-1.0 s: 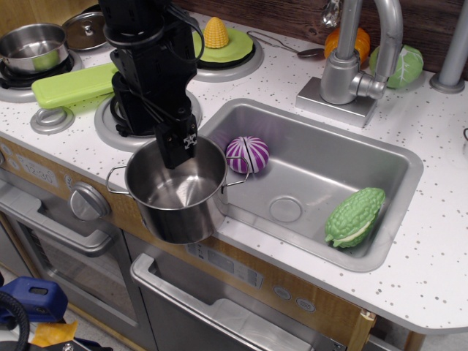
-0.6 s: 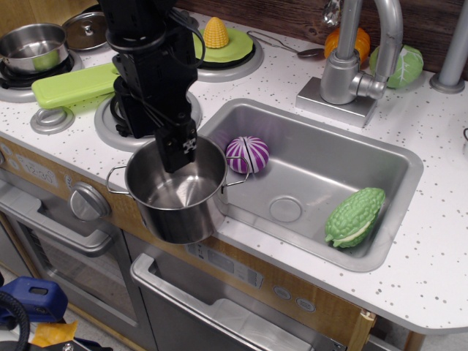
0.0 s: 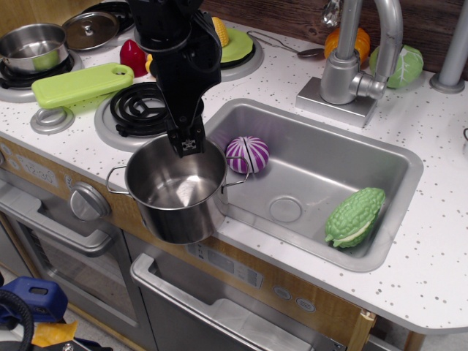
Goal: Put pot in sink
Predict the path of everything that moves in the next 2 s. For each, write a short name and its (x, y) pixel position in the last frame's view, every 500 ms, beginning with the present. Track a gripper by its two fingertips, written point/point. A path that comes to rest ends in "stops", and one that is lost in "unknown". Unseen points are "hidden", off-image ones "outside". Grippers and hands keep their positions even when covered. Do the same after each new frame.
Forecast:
tall steel pot with two handles: (178, 189) (180, 188) (194, 183) (208, 177) (222, 172)
black gripper: (190, 154)/(187, 145) (197, 158)/(197, 149) (204, 155)/(205, 147) (212, 152)/(213, 145) (219, 149)/(221, 143)

